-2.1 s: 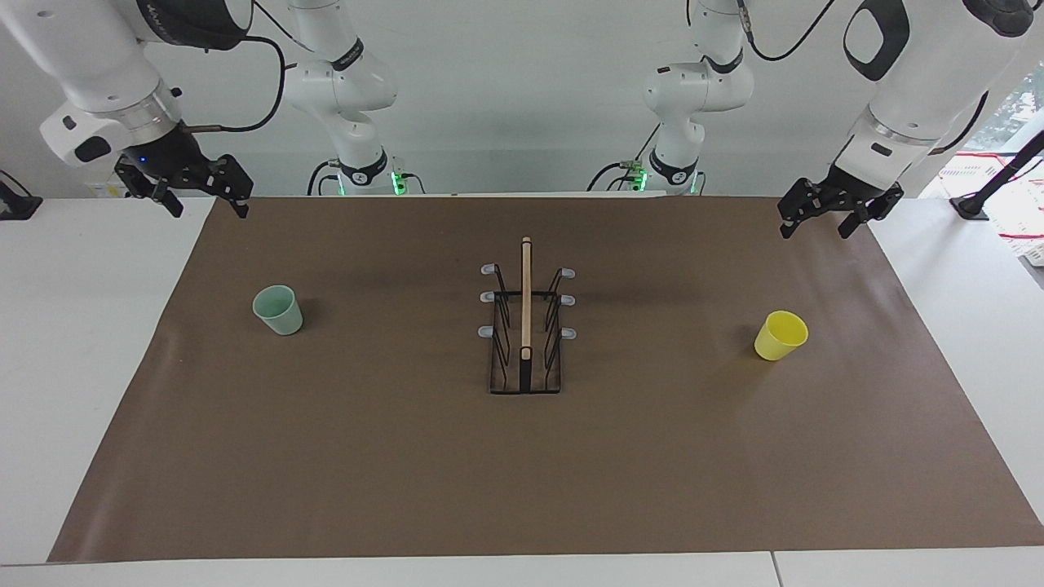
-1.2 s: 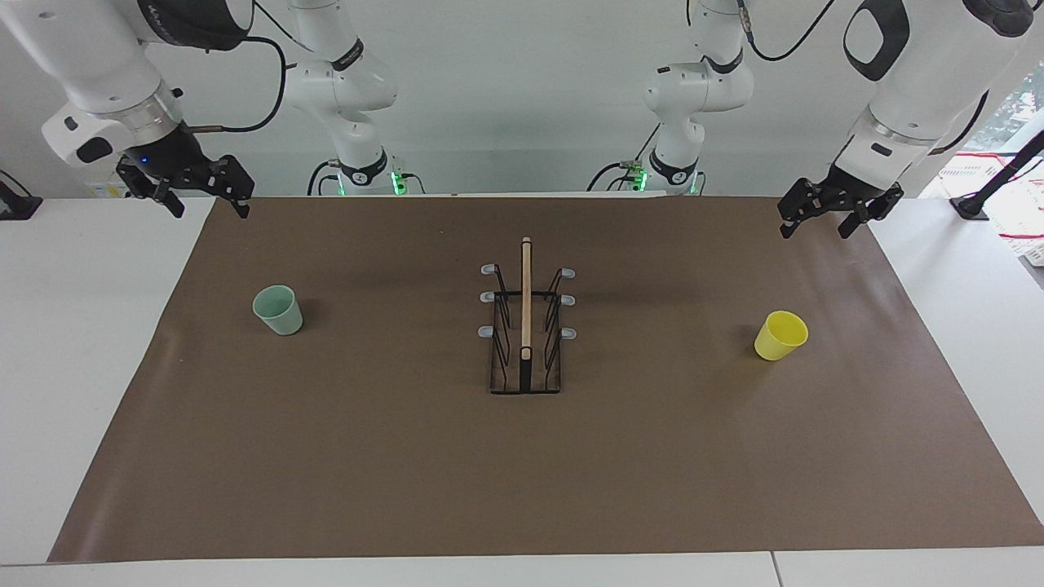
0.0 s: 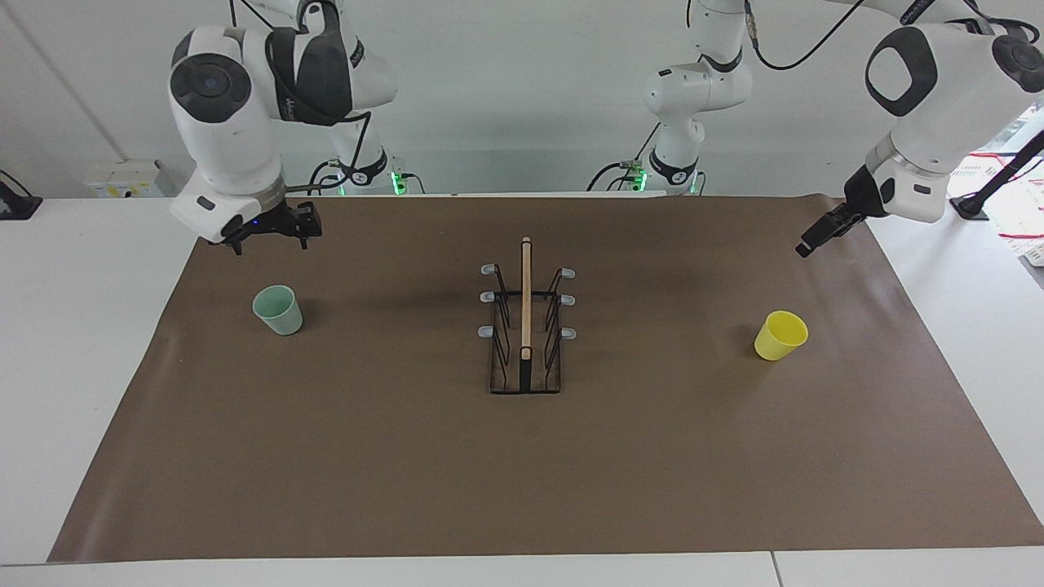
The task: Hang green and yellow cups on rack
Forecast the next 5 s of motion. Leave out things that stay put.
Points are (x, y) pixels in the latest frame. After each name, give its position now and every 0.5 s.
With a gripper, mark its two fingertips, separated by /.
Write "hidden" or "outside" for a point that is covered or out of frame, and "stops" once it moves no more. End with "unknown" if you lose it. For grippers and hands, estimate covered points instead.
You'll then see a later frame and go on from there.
yellow cup: (780, 334) (780, 334) (780, 334) (780, 334) (777, 336) (779, 340) (785, 332) (762, 307) (702, 274) (657, 262) (625, 268)
robot's left gripper: (804, 252)/(838, 233) (823, 310)/(818, 277) (830, 349)/(811, 312) (814, 359)/(792, 323) (788, 371)/(764, 335) (785, 368)/(766, 341) (794, 363)/(776, 339) (777, 329)/(765, 303) (734, 294)/(733, 267) (674, 286)/(677, 261) (637, 290)/(644, 266)
robot's right gripper: (239, 248)/(299, 243) (281, 285)/(336, 272) (300, 284)/(334, 254) (330, 311)/(343, 271) (330, 317)/(338, 277) (316, 331)/(316, 291) (314, 335)/(318, 298) (297, 339)/(301, 302) (282, 338)/(287, 300) (270, 334)/(276, 296) (260, 332)/(264, 304)

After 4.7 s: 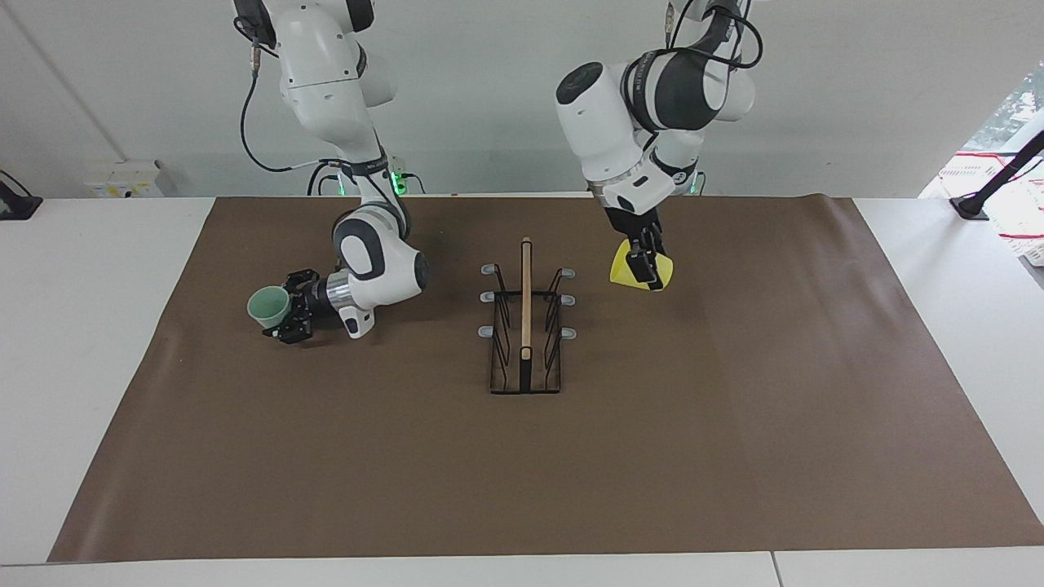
green cup: (272, 308) (262, 309) (207, 304) (192, 303) (199, 298) (253, 260) (335, 222) (422, 215) (478, 230) (490, 248) (489, 254)
yellow cup: (641, 266) (610, 270) (582, 264) (563, 277) (563, 285) stops
robot's left gripper: (658, 288)/(661, 263) (623, 288)/(632, 264) (588, 279)/(601, 256) (567, 270)/(583, 243) (562, 258)/(583, 226) (613, 277)/(654, 250) (683, 266)/(732, 254) (744, 258)/(795, 253) (776, 231)/(830, 230) stops
robot's right gripper: (265, 333)/(271, 297) (254, 332)/(259, 304) (200, 328)/(214, 301) (167, 312)/(198, 292) (161, 311)/(197, 293) (236, 278)/(270, 258) (340, 230)/(364, 200) (433, 241)/(453, 207) (491, 255)/(508, 223) (498, 273)/(515, 242) (494, 278)/(511, 248)

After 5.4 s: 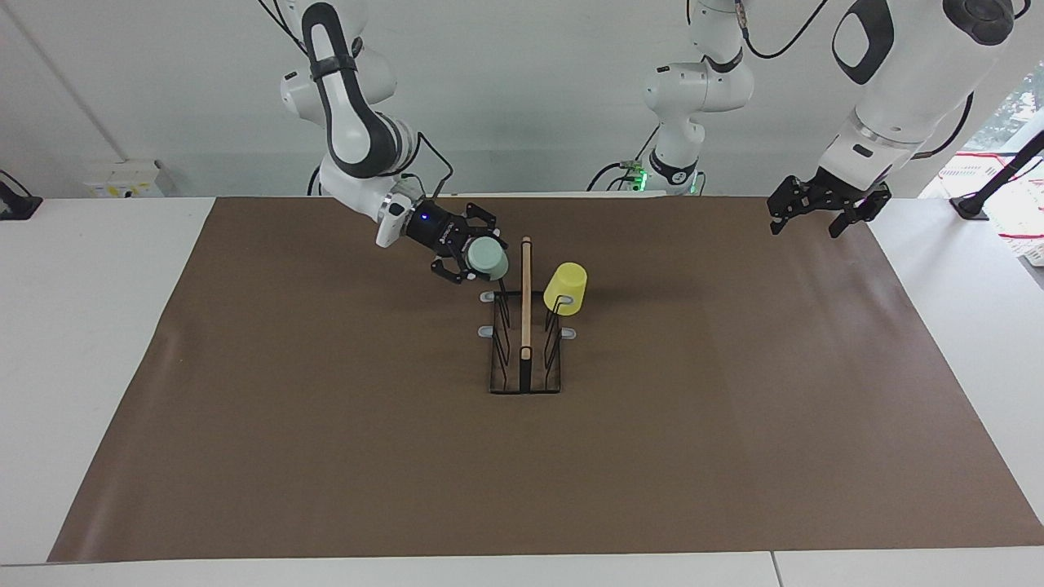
green cup: (488, 258) (494, 271) (494, 278) stops
robot's right gripper: (493, 279)/(510, 250) (500, 291)/(515, 263) (500, 297)/(514, 266) (473, 284)/(492, 241) (345, 268)/(358, 223) (251, 255)/(261, 211) (182, 252)/(203, 207) (185, 232)/(231, 197) (220, 201)/(278, 188) (239, 201)/(297, 199) (213, 204)/(274, 206)

